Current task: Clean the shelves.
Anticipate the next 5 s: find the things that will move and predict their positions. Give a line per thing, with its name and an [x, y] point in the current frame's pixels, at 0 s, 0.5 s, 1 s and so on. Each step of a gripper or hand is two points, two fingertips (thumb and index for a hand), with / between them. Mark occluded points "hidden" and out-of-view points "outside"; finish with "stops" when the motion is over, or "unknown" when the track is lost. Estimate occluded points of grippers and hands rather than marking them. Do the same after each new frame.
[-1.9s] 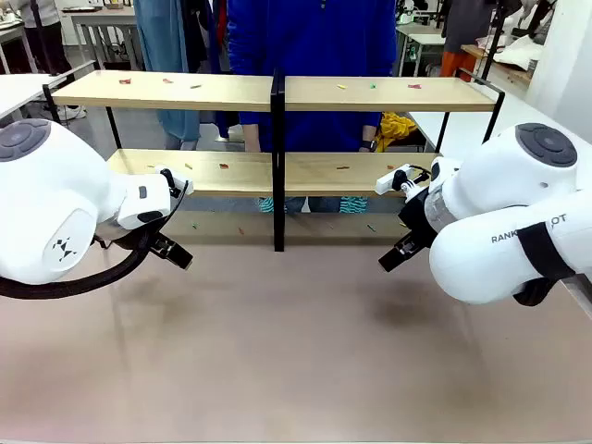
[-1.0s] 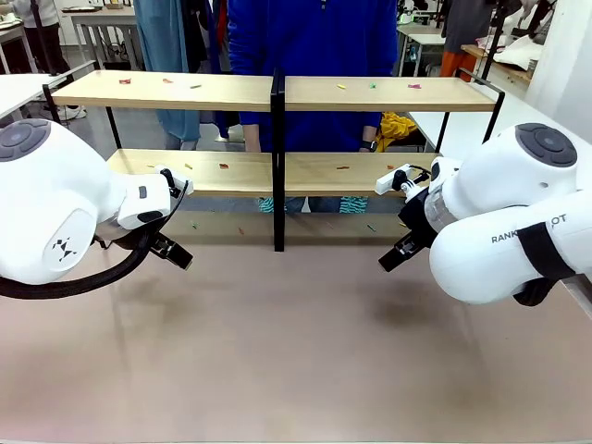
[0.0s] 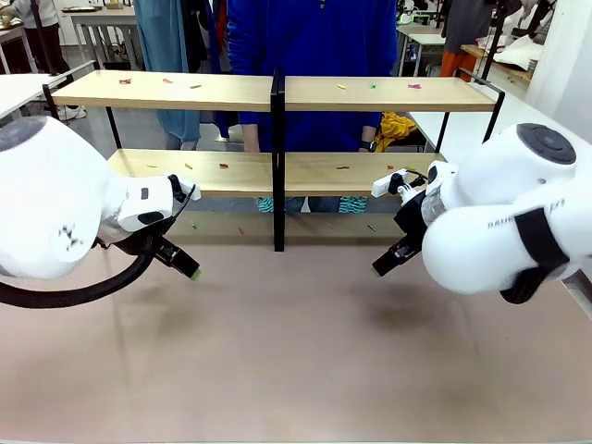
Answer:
turquoise chenille duster: [355, 196] [354, 196] [337, 186] [319, 176] [301, 58] [320, 6] [336, 3] [353, 7] [358, 18] stops
hand on the right: [356, 170]/[361, 179] [355, 170]/[360, 179] [348, 154]/[353, 166] [340, 138]/[346, 153] [319, 39]/[313, 47] [321, 0]/[311, 2] [332, 3]/[323, 7] [347, 17]/[333, 28] [355, 30]/[339, 42] [356, 33]/[342, 42] [358, 34]/[344, 42]
robot's left gripper: [196, 278]/[168, 259] [126, 192]/[102, 165] [134, 196]/[109, 170] [177, 84]/[119, 75] [180, 67]/[115, 53] [189, 20]/outside [186, 46]/[127, 17] [167, 27]/[105, 9] [167, 28]/[105, 17] stops
robot's right gripper: [404, 252]/[374, 271] [483, 142]/[441, 154] [494, 134]/[448, 144] [470, 101]/[408, 112] [470, 83]/[407, 94] [470, 77]/[407, 87] [473, 76]/[409, 85] [472, 77]/[409, 86] [471, 79]/[408, 88] [459, 84]/[389, 91] [499, 61]/[417, 50]

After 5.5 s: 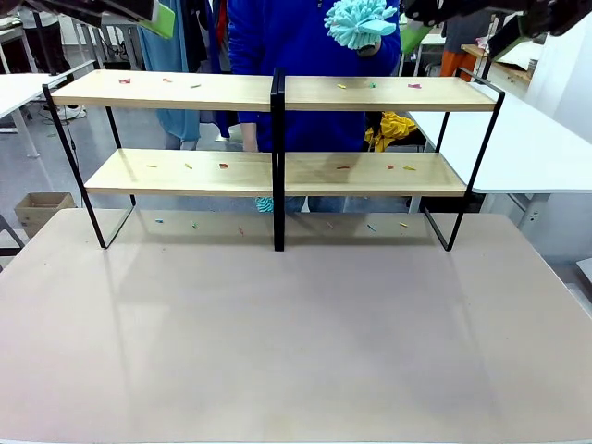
robot's right gripper: [485, 50]/[405, 39] [478, 18]/[399, 13] [481, 5]/[403, 2] outside [498, 25]/[422, 31] [514, 52]/[442, 54] [520, 36]/[451, 30] [525, 29]/[455, 22] [524, 29]/[454, 22] [505, 44]/[452, 10] [472, 59]/[432, 16]

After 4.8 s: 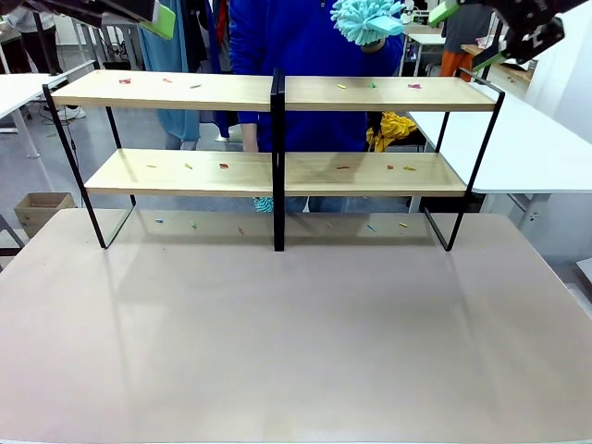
turquoise chenille duster: [368, 19] [370, 23] [376, 24] [378, 22] [379, 22] [383, 18] [425, 21] [518, 39] [541, 130] [527, 142] [471, 184]
turquoise chenille duster: [264, 194] [264, 194] [264, 194] [264, 194] [265, 194] [268, 195] [270, 200] [265, 209] hidden [271, 206] [308, 176]
hand on the left: [259, 166]/[253, 176] [259, 166]/[253, 176] [259, 166]/[253, 176] [259, 166]/[254, 176] [260, 166]/[255, 176] [263, 167]/[258, 176] [265, 176]/[259, 186] [258, 196]/[252, 209] [258, 209]/[250, 218] [267, 189]/[258, 197] [289, 157]/[280, 166]
hand on the right: [367, 31]/[353, 39] [369, 34]/[355, 43] [373, 35]/[359, 43] [374, 34]/[360, 43] [374, 34]/[360, 42] [379, 36]/[353, 49] [380, 84]/[348, 101] [367, 192]/[364, 206] [361, 209]/[367, 217] [350, 201]/[352, 210] [338, 167]/[336, 179]
robot's right gripper: [469, 66]/[431, 23] [459, 59]/[429, 10] [404, 36]/outside [390, 34]/[380, 4] [391, 33]/[386, 18] [391, 37]/[389, 30] outside outside outside outside [524, 213]/[519, 208]

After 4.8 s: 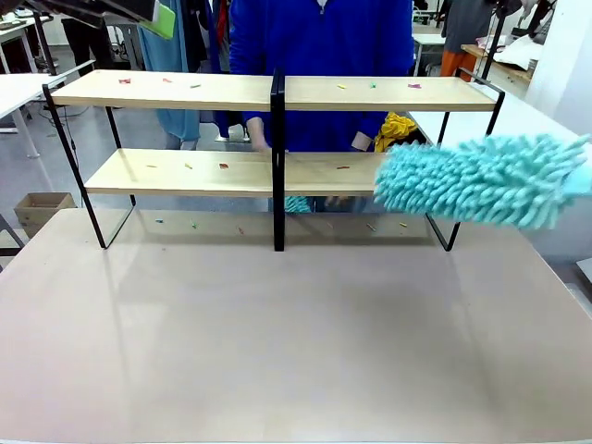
turquoise chenille duster: [513, 181] [407, 189] [372, 182] [371, 200] [421, 217] [471, 233] [462, 225] [438, 210] [432, 201] [405, 189] [388, 185]
turquoise chenille duster: [292, 192] [331, 151] [289, 108] [249, 12] [216, 25] [184, 39] [138, 52] [87, 65] [88, 57] [176, 14] [240, 153]
red paper scrap: [125, 81] [125, 81] [125, 81] [125, 81] [125, 81] [125, 81] hidden hidden [133, 271] [129, 276] [129, 276]
orange paper scrap: [167, 80] [167, 80] [167, 80] [167, 80] [166, 80] [165, 80] hidden hidden [35, 334] [18, 354] [18, 354]
pale green paper scrap: [195, 86] [195, 86] [195, 86] [195, 86] hidden hidden hidden hidden [36, 343] [47, 347] [47, 347]
hand on the left: [276, 162]/[269, 171] [309, 150]/[296, 157] [272, 96]/[266, 108] [239, 16]/[235, 31] [216, 15]/[208, 24] [192, 13]/[181, 16] [134, 14]/[122, 17] [66, 14]/[55, 19] [32, 17]/[22, 23] [115, 20]/[107, 32] [220, 132]/[219, 141]
hand on the right: [333, 190]/[327, 203] [346, 132]/[350, 143] [358, 157]/[361, 168] [365, 165]/[369, 176] [359, 166]/[363, 177] [354, 167]/[357, 178] [351, 167]/[355, 178] [350, 166]/[354, 177] [349, 165]/[353, 176] [351, 166]/[355, 177] [358, 166]/[362, 177]
robot's right gripper: outside/[590, 192] [427, 203]/[421, 200] [400, 196]/[395, 193] [403, 216]/[399, 212] [584, 245]/[581, 238] [582, 247]/[579, 240] [584, 247]/[580, 241] [510, 224]/[506, 220] [472, 212]/[467, 208] [443, 205]/[438, 202] [425, 204]/[421, 202]

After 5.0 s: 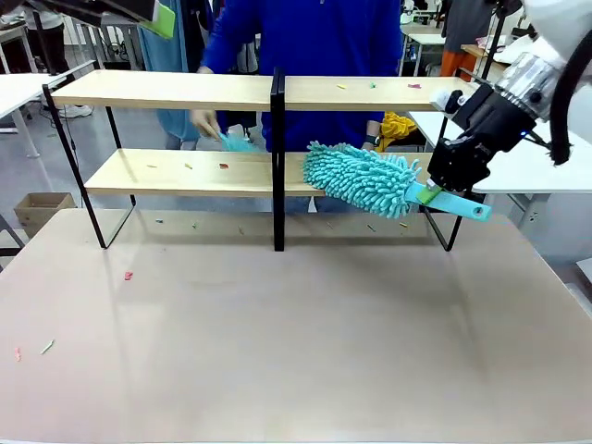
turquoise chenille duster: [388, 185] [435, 179] [439, 181] [432, 186] [421, 188] [409, 189] [432, 220] [491, 249] [504, 253] [504, 253] [500, 206]
turquoise chenille duster: [240, 153] [261, 186] hidden hidden hidden [262, 196] [265, 173] [258, 143] [248, 131] [193, 125] [135, 137]
hand on the left: [220, 132]/[219, 141] [257, 156]/[252, 166] [258, 178]/[253, 187] [250, 199]/[245, 207] [252, 188]/[247, 197] [256, 169]/[251, 179] [265, 145]/[258, 153] [261, 113]/[254, 119] [253, 85]/[245, 94] [203, 79]/[191, 87] [146, 81]/[132, 89]
hand on the right: [358, 166]/[362, 177] [370, 168]/[374, 179] [369, 182]/[373, 192] [365, 199]/[370, 209] [366, 187]/[371, 197] [369, 168]/[372, 179] stops
robot's right gripper: [425, 204]/[421, 202] [455, 196]/[450, 193] [469, 201]/[462, 199] [452, 214]/[446, 212] [484, 210]/[477, 209] [442, 214]/[436, 214] [470, 235]/[466, 232] outside outside outside outside

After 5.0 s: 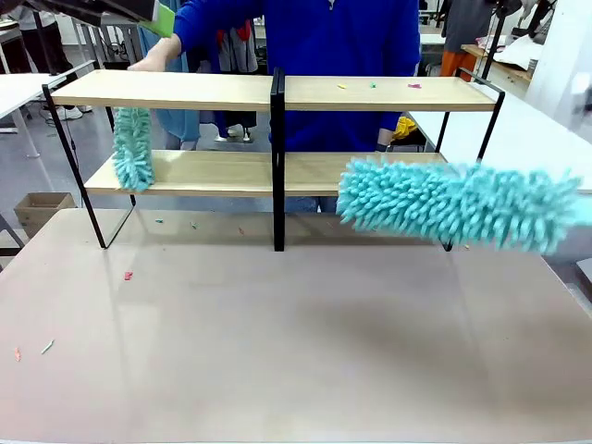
turquoise chenille duster: [500, 206] [560, 23] hidden hidden hidden [583, 5] [536, 113] [510, 85] [462, 59] [438, 65] [429, 67]
turquoise chenille duster: [135, 137] [130, 176] [220, 138] hidden hidden [261, 198] [298, 168] [307, 184] [341, 193] [383, 195] [412, 196]
hand on the left: [146, 81]/[132, 89] [148, 127]/[130, 129] [210, 125]/[193, 135] [231, 165]/[219, 174] [252, 205]/[245, 214] [258, 161]/[252, 171] [291, 134]/[286, 142] [315, 146]/[307, 153] [346, 151]/[338, 159] [375, 150]/[368, 160] [394, 149]/[388, 159]
hand on the right: [373, 169]/[376, 180] [371, 170]/[375, 181] [364, 190]/[359, 203] [364, 197]/[365, 209] [364, 205]/[371, 214] [369, 170]/[373, 181] [370, 165]/[374, 176] [385, 162]/[388, 173] [392, 161]/[396, 172] stops
robot's right gripper: outside outside outside outside outside outside outside outside [550, 51]/[550, 52] [507, 59]/[504, 60] [472, 75]/[467, 76]

